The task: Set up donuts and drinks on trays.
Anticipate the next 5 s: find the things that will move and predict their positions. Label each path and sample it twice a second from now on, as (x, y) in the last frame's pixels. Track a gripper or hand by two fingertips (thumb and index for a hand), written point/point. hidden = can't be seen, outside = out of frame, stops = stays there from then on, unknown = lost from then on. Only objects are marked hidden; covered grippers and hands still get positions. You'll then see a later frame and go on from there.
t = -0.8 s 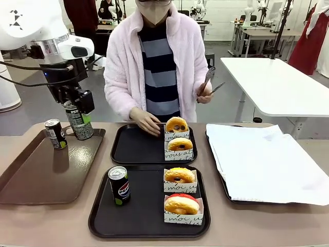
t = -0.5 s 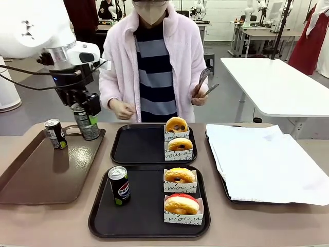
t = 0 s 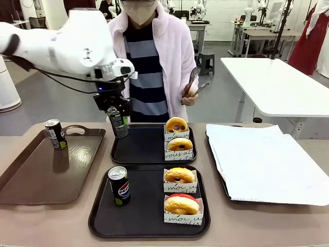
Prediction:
black Pepsi can: (118, 122) (133, 130) (134, 133) (134, 135) stops
hand on the right: (184, 93)/(187, 98) (180, 92)/(183, 97) (184, 94)/(187, 98) (188, 95)/(191, 100) stops
robot's left gripper: (126, 123)/(114, 121) (140, 131)/(128, 128) (141, 133)/(129, 130) (142, 134)/(127, 131) (144, 132)/(126, 128) (143, 130)/(124, 126) (135, 126)/(114, 121) (131, 128)/(109, 124) (96, 121)/(74, 118) (57, 110)/(33, 113) (48, 103)/(33, 115)

